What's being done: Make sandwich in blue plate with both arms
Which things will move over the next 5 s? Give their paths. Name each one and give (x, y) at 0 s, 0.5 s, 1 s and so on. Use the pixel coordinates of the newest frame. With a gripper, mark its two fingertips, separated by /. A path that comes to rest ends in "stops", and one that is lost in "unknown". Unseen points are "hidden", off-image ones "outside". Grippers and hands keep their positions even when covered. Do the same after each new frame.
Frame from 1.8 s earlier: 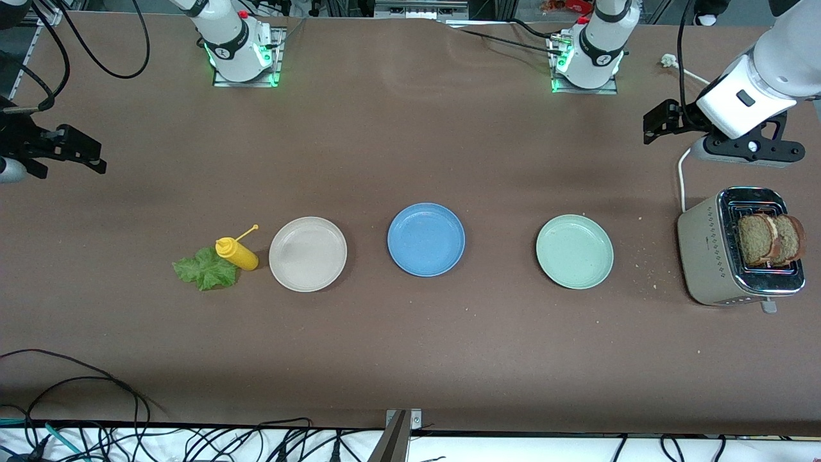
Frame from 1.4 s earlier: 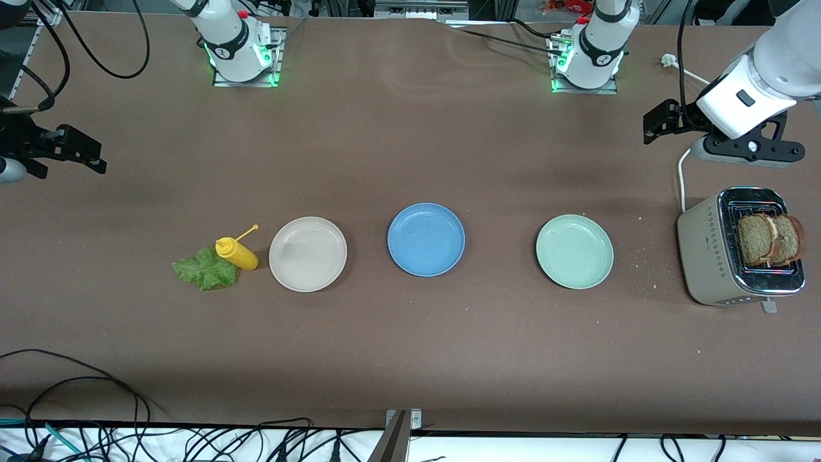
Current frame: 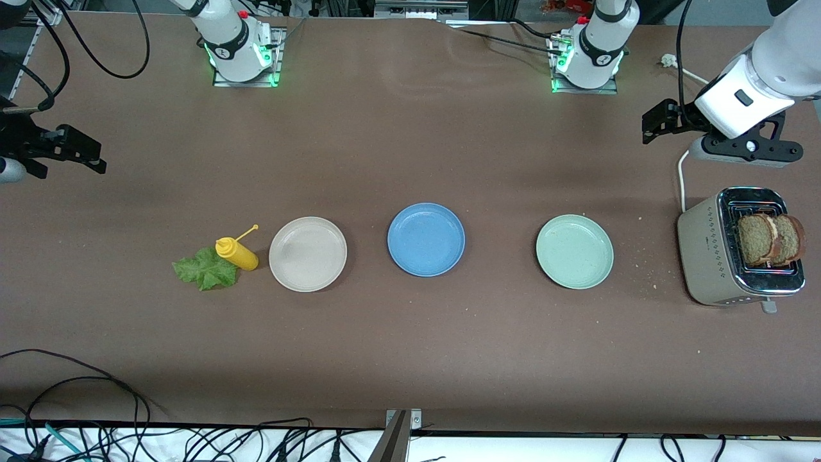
slice of brown bread: (754, 240) (754, 240) (754, 240) (754, 240) (754, 240) (754, 240) (754, 240) (754, 240) (758, 237) (756, 223) (650, 214)
robot's left gripper: (646, 138)/(697, 144) (646, 138)/(697, 144) (647, 138)/(698, 144) (690, 156)/(739, 158) (747, 189)/(793, 194) (759, 228)/(802, 233) (750, 233)/(782, 236) (761, 236)/(766, 236) (780, 231)/(784, 232) (778, 212)/(783, 212) (647, 199)/(651, 200)

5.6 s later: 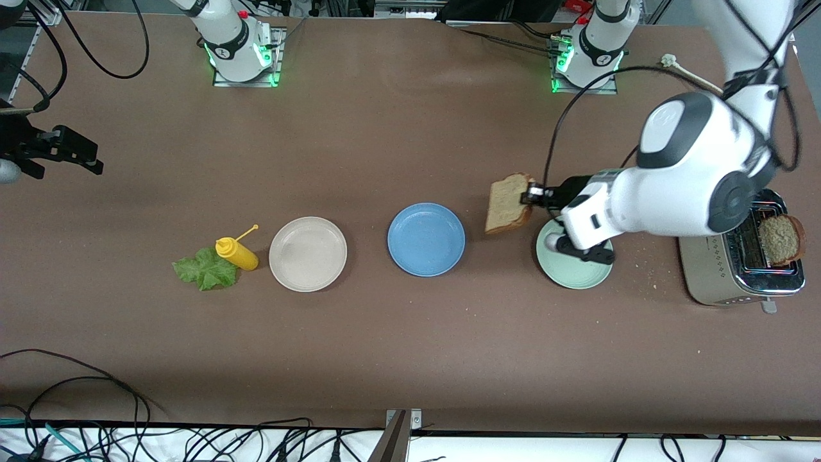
slice of brown bread: (509, 203) (433, 224) (415, 232) (422, 236) (427, 239) stops
robot's left gripper: (523, 197)/(526, 198) (442, 218)/(445, 219) (424, 229)/(427, 230) (434, 233)/(445, 241) (486, 239)/(511, 258) (555, 237)/(588, 261) (623, 214)/(669, 239) (667, 206)/(721, 228) (663, 204)/(717, 221) stops
robot's right gripper: (44, 173)/(98, 170) (47, 174)/(100, 170) (41, 176)/(91, 175) (64, 188)/(111, 187) (94, 222)/(138, 220) (130, 272)/(170, 269) (164, 295)/(200, 291) (183, 304)/(215, 301) (194, 299)/(206, 297) (201, 295)/(208, 293) (184, 296)/(215, 289)

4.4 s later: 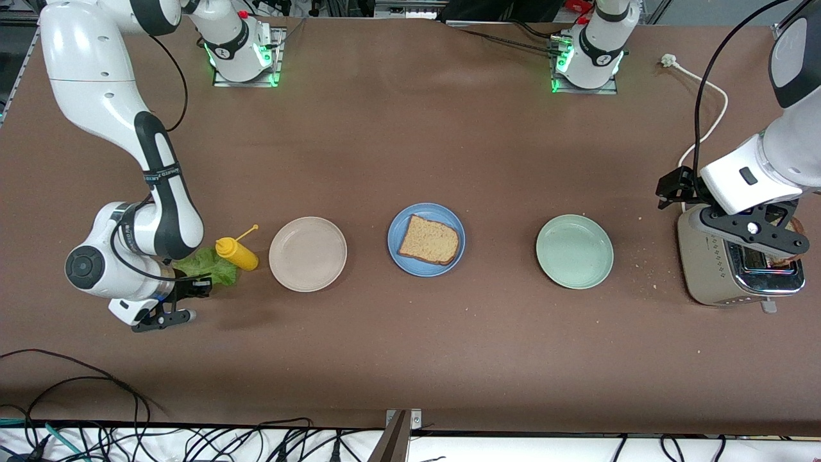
green lettuce leaf: (205, 269) (205, 269) (208, 268) (209, 268) (210, 268) (208, 256) (201, 238) (194, 219) (249, 213) (340, 209) (409, 215)
robot's left gripper: (663, 203)/(717, 221) (662, 203)/(715, 220) (657, 184)/(708, 201) (642, 149)/(692, 166) (645, 151)/(694, 167) stops
robot's right gripper: (200, 294)/(204, 294) (187, 297)/(214, 291) (189, 288)/(221, 279) (198, 285)/(225, 277) (207, 287)/(211, 285) (202, 282)/(203, 281) (184, 259)/(185, 258) (168, 233)/(169, 232) (238, 235)/(239, 235) (337, 229)/(338, 229) (396, 234)/(397, 235)

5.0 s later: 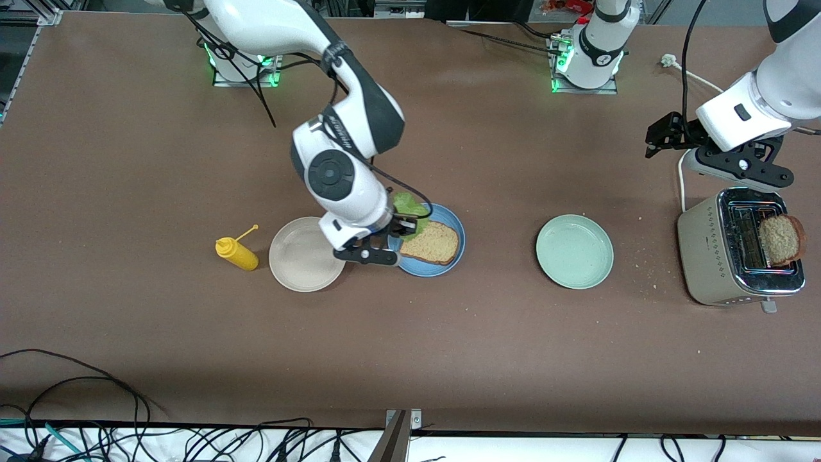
green lettuce leaf: (408, 214) (430, 234) (432, 240) stops
robot's left gripper: (650, 153)/(699, 168) (650, 153)/(699, 168) (650, 153)/(699, 168) (650, 153)/(699, 168) (650, 153)/(699, 169) (667, 160)/(716, 172) stops
robot's right gripper: (395, 234)/(396, 234) (422, 251)/(423, 251) (422, 256)/(429, 257) (407, 258)/(438, 263) (366, 254)/(404, 254) (301, 246)/(340, 236) (195, 237)/(235, 218) (123, 234)/(146, 200) (161, 261)/(172, 223) (197, 281)/(203, 245) (196, 284)/(200, 247)

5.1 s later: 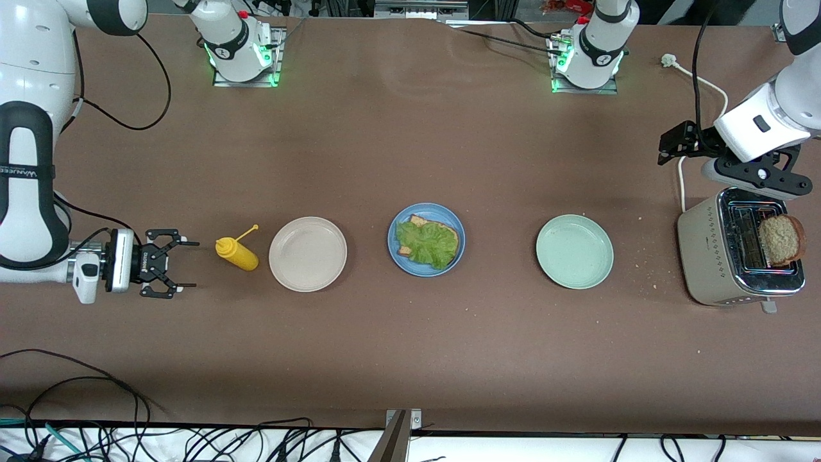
yellow mustard squeeze bottle: (236, 253) (236, 253) (236, 253) (236, 253) (238, 258) (240, 266) (257, 274) (292, 263) (328, 237) (348, 214) (353, 219)
robot's right gripper: (195, 283)/(198, 246) (211, 268)/(209, 233) (225, 266)/(222, 232) (238, 270)/(236, 237) (251, 276)/(250, 246) (255, 278)/(255, 266) (265, 275)/(265, 267) (274, 262)/(277, 253) (300, 237)/(303, 229) (340, 217)/(344, 210) (344, 226)/(347, 219)

